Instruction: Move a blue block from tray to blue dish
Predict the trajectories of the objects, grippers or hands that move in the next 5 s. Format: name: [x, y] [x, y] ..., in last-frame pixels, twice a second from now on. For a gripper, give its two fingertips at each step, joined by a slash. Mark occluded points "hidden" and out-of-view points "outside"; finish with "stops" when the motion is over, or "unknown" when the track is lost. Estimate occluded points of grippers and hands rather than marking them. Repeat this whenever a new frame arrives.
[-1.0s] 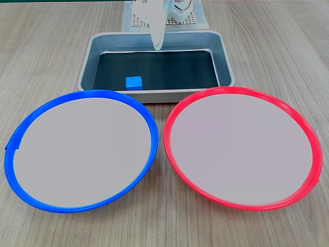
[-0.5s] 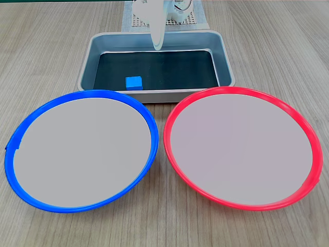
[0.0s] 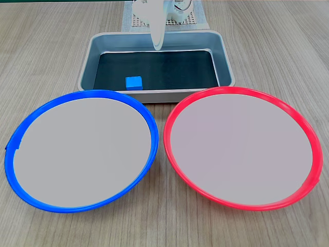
blue block: [134, 83] [134, 83] [134, 83] [134, 84] [128, 80] [111, 70] [98, 99] [88, 155] [86, 166] stops
white robot gripper: [157, 46]/[158, 50] [156, 50]/[157, 54] [136, 48]/[137, 50] [132, 83]/[132, 73] [129, 85]/[127, 78] [112, 74]/[113, 68] [108, 69]/[110, 62] [111, 69]/[116, 57] [123, 61]/[127, 54] [137, 52]/[139, 51] [148, 45]/[149, 49]

